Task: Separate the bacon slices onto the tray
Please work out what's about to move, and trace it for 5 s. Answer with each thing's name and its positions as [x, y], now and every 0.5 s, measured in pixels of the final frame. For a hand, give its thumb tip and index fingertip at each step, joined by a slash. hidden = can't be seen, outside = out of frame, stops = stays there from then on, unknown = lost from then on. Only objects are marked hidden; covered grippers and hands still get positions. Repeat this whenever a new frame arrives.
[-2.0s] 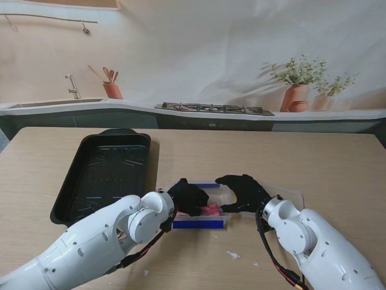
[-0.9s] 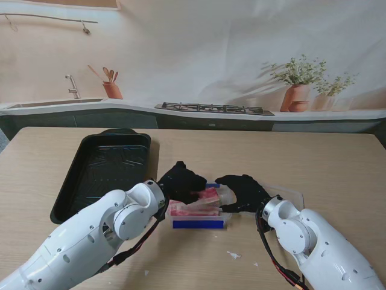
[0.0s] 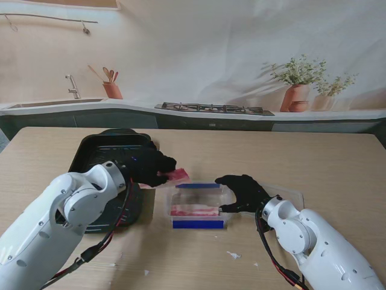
pink bacon slice: [164, 179] [124, 182] [105, 195] [103, 205] [105, 211] stops
left hand: [166, 179]/[174, 169] [128, 181]/[136, 170] [110, 194]/[118, 182] [108, 204]/[116, 192] [106, 207]/[115, 199] [110, 199]/[122, 181] [155, 188]/[160, 174] [193, 190]/[194, 184] [201, 197]/[200, 191] [207, 204]/[206, 196] [212, 211]/[210, 201]

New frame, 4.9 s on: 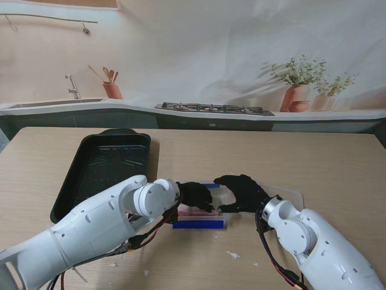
pink bacon slice: [195, 210] [195, 211] [195, 211] [195, 211] [195, 211] [194, 210] [193, 207] [194, 206] [194, 207] [196, 203] [198, 199]
left hand: [212, 210]/[210, 201] [210, 212]/[210, 202] [208, 213]/[209, 203] [205, 214]/[209, 204] [202, 214]/[209, 205] [200, 212]/[208, 203] [199, 206]/[206, 198] [199, 204]/[207, 196] [200, 205]/[208, 197] [202, 201]/[209, 192] [204, 196]/[211, 186]

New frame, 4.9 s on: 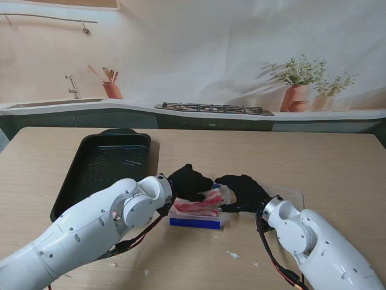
pink bacon slice: [198, 200] [192, 189] [160, 174] [122, 171] [107, 180] [106, 185] stops
left hand: [204, 198]/[211, 187] [197, 187]/[205, 176] [166, 173]/[174, 162] [127, 169]/[136, 159] [111, 179]/[121, 170] [112, 185]/[122, 176] [112, 186]/[121, 177] [112, 187]/[121, 176] [124, 178]/[132, 161] [160, 182]/[164, 166] [202, 191]/[201, 180]

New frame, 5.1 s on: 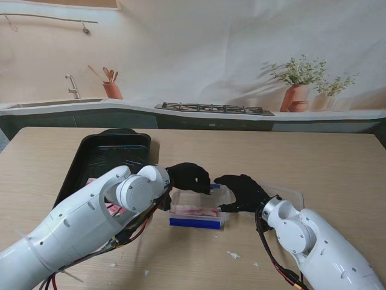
left hand: [210, 193]/[209, 183] [213, 200]/[209, 192] [213, 208]/[208, 199] [212, 211]/[208, 202] [210, 212]/[207, 202] [208, 212]/[208, 203] [205, 213]/[208, 204] [201, 214]/[207, 206] [199, 214]/[206, 206] [198, 211]/[206, 200] [197, 205]/[206, 193]

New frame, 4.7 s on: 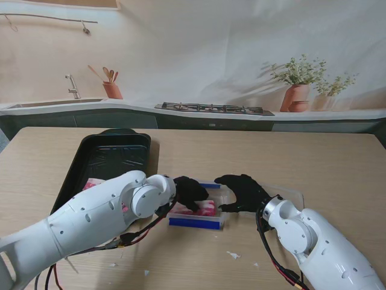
pink bacon slice: [192, 207] [192, 201] [193, 197] [188, 184] [148, 168] [116, 160] [106, 167] [107, 173] [109, 174] [112, 174] [116, 175]
left hand: [197, 210]/[206, 198] [197, 202]/[206, 189] [196, 197]/[207, 184] [191, 184]/[202, 170] [152, 167]/[164, 155] [120, 161]/[132, 149] [110, 168]/[122, 158] [111, 174]/[123, 164] [113, 175]/[126, 167] [116, 173]/[130, 164] [121, 169]/[134, 149]

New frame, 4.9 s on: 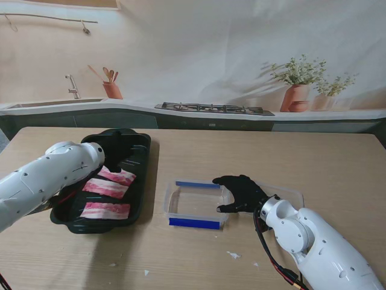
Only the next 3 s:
left hand: [119, 170]/[133, 152] [130, 164]/[139, 134] [147, 166]/[153, 136] [162, 184]/[163, 152] [170, 195]/[170, 161] [168, 199]/[166, 165] [169, 196]/[166, 165]
right hand: [217, 209]/[213, 181] [217, 209]/[213, 181] [217, 208]/[213, 180] [217, 206]/[211, 177] [213, 202]/[208, 171] [207, 200]/[203, 169] [204, 199]/[201, 168]

